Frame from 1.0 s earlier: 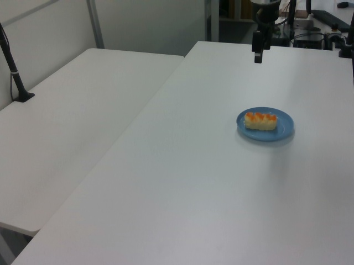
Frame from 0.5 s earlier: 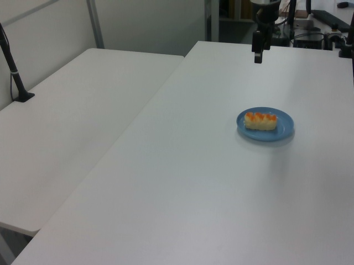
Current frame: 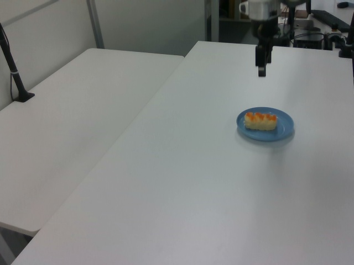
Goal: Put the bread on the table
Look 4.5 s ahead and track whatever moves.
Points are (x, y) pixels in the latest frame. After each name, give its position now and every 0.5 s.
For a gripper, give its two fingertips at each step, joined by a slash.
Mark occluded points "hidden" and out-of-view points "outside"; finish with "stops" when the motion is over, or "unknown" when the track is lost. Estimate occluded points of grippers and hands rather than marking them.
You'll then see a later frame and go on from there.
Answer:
yellow bread with orange top: (261, 121) (261, 121) (261, 120) (250, 108) (220, 102) (211, 114) (210, 118) stops
gripper: (267, 65)/(262, 77) (263, 106)/(259, 120) (265, 114)/(262, 127) (255, 108)/(253, 114) (222, 101)/(220, 107) (215, 112)/(212, 120) (215, 85)/(208, 99) (241, 48)/(234, 60) (259, 40)/(253, 53) (260, 41)/(254, 53)

